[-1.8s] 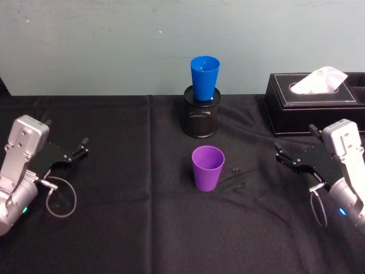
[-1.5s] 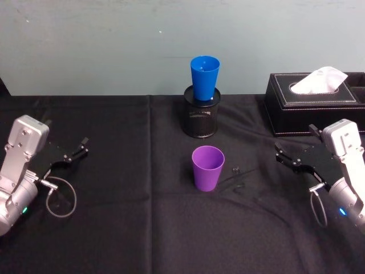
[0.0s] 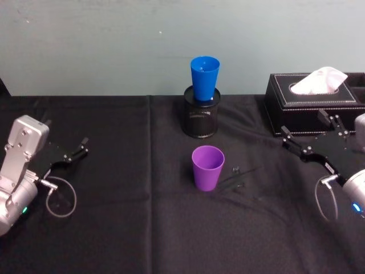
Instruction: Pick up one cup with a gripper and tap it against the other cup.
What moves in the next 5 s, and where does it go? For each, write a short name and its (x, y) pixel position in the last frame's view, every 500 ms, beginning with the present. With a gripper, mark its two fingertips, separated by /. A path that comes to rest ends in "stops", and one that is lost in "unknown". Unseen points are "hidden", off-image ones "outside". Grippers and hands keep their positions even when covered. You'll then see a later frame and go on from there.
purple plastic cup: (208, 167) (208, 167) (208, 167) (208, 167) (208, 167) (208, 166) (210, 159) (212, 151) (213, 142) (213, 133) (214, 126)
robot's right gripper: (284, 129)/(320, 113) (256, 175)/(286, 154) (221, 194)/(248, 170) (206, 181)/(232, 158) (191, 169)/(217, 149) (190, 166)/(216, 146) (192, 164)/(212, 148) (196, 148)/(216, 132) (197, 125)/(218, 108) stops

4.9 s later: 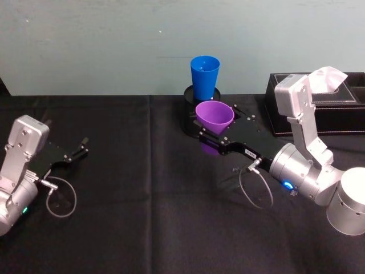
purple plastic cup: (214, 126) (214, 126) (214, 126) (214, 126) (214, 126) (214, 126) (213, 127) (211, 119) (208, 106) (207, 96) (206, 90)
robot's right gripper: (196, 124)/(217, 107) (196, 124)/(218, 107) (196, 124)/(218, 107) (196, 124)/(218, 107) (196, 124)/(218, 107) (196, 124)/(218, 107) (196, 124)/(217, 107) (195, 114)/(215, 101) (193, 102)/(214, 91) (190, 91)/(211, 81) (191, 83)/(211, 73)

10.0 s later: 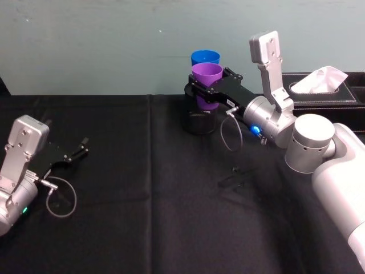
purple plastic cup: (207, 85) (207, 101) (207, 117) (208, 136) (214, 162) (216, 169) (214, 171) (213, 173) stops
robot's right gripper: (191, 79)/(212, 69) (191, 79)/(212, 69) (189, 90)/(209, 80) (190, 133)/(210, 120) (199, 160)/(219, 146) (199, 166)/(219, 151) (198, 168)/(217, 154) (197, 169)/(217, 154) (194, 172)/(220, 153) (194, 154)/(222, 134) (225, 129)/(258, 117)

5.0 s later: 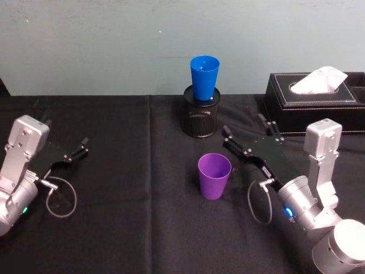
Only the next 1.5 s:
robot's right gripper: (225, 129)/(258, 117) (242, 140)/(276, 131) stops

